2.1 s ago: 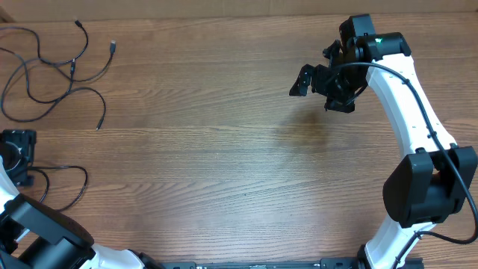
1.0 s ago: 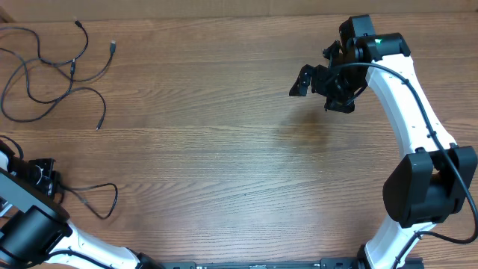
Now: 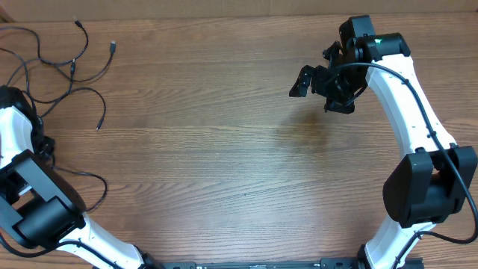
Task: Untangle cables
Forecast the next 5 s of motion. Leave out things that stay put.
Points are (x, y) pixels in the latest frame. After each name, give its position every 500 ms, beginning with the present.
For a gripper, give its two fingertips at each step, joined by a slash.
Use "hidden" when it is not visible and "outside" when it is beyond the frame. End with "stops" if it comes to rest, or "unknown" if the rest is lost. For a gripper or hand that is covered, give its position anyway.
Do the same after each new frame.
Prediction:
long looped black cable: (52, 187) (53, 186) (59, 184) (66, 171) (66, 172) (68, 178) (68, 184) stops
robot's left gripper: (29, 180)/(39, 166) (33, 177)/(38, 167) (49, 187)/(49, 187) (64, 170)/(59, 147) (14, 171)/(27, 142) (32, 197)/(39, 183) (28, 233)/(31, 214) (2, 172)/(8, 144) (44, 101)/(65, 77) (56, 103)/(65, 92) (51, 90)/(51, 90)

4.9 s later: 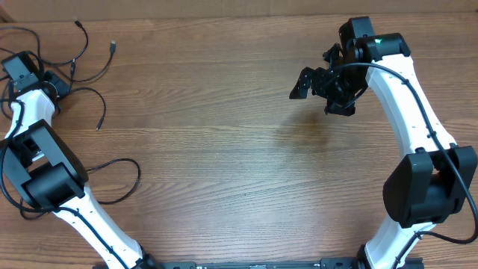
black cable with small black plugs: (42, 59) (42, 61) (41, 71) (40, 81) stops
black cable with silver USB plug: (58, 87) (58, 88) (59, 102) (60, 117) stops
robot's left gripper: (51, 90)/(51, 90) (59, 99)/(59, 98) (55, 139)/(55, 139) (41, 114)/(57, 88) (66, 116)/(69, 112) (51, 99)/(52, 99) (38, 116)/(49, 99) outside/(16, 117) outside/(17, 50) (35, 109)/(53, 87) (50, 99)/(57, 88)
robot's right gripper: (293, 98)/(325, 110) (293, 98)/(325, 110) (293, 107)/(324, 119) (293, 108)/(324, 120) (292, 108)/(323, 121) (292, 108)/(323, 121) (292, 108)/(323, 120) (292, 107)/(323, 119) (277, 111)/(308, 121) (254, 122)/(286, 126) (254, 123)/(286, 127)

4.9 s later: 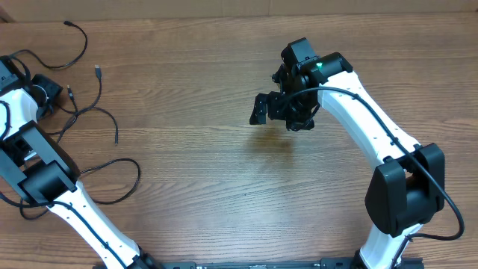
black cable with small black plugs: (40, 78) (40, 78) (40, 78) (40, 78) (40, 78) (40, 78) (40, 78) (44, 74) (48, 68) (52, 62) (52, 62)
black cable with silver USB plug: (60, 117) (61, 119) (63, 125) (64, 132) stops
robot's left gripper: (47, 101)/(57, 87) (58, 95)/(58, 95) (28, 98)/(28, 98) (53, 131)/(53, 131) (9, 110)/(22, 91) (27, 113)/(39, 99) (31, 110)/(43, 97) (43, 79)/(43, 79) (69, 90)/(78, 67) (31, 131)/(44, 108) (33, 133)/(43, 116)

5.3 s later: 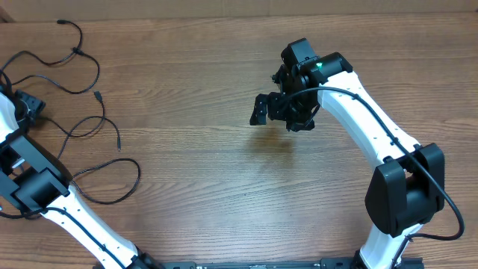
black cable with silver USB plug: (65, 133) (65, 133) (65, 133) (65, 133) (65, 133) (64, 131) (59, 124) (53, 115) stops
robot's left gripper: (29, 127)/(39, 110) (34, 124)/(40, 115) (32, 109)/(32, 109) outside/(15, 101) (1, 144)/(25, 129) (8, 144)/(19, 137) outside outside (51, 89)/(69, 72) (48, 124)/(64, 98) (58, 128)/(68, 111)

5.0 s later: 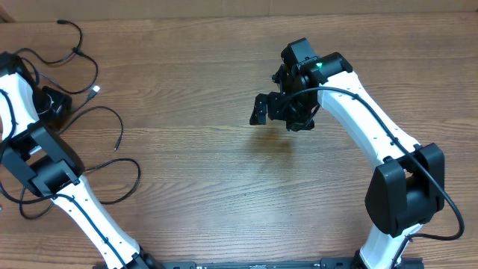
black cable with silver USB plug: (53, 115) (53, 119) (53, 119) (57, 126) (60, 129) stops
robot's left gripper: (57, 130)/(69, 110) (54, 127)/(54, 127) (48, 106)/(48, 106) (41, 138)/(41, 138) (42, 156)/(39, 128) (55, 114)/(62, 78) (145, 80)/(183, 67) (147, 159)/(197, 172) (124, 178)/(176, 184) stops
robot's right gripper: (254, 123)/(286, 127) (254, 125)/(287, 129) (254, 125)/(287, 129) (253, 123)/(286, 127) (253, 123)/(286, 126) (283, 114)/(316, 124) (347, 124)/(388, 137) (388, 195)/(438, 197) (385, 193)/(434, 196) (384, 193)/(433, 197) (369, 159)/(417, 159)

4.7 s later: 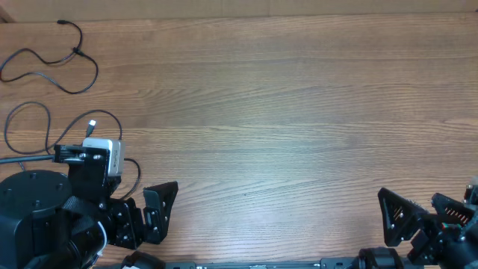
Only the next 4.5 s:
robot's left gripper: (124, 178)/(176, 184) (124, 178)/(176, 184) (124, 178)/(176, 183) (124, 178)/(176, 184) (124, 178)/(176, 184) (124, 178)/(176, 184) (124, 178)/(176, 184) (124, 178)/(176, 184) (136, 140)/(185, 153) (128, 165)/(174, 178)
robot's right gripper: (386, 192)/(435, 196) (357, 153)/(400, 152) (346, 152)/(386, 147) (340, 151)/(377, 147) (344, 151)/(382, 149) stops

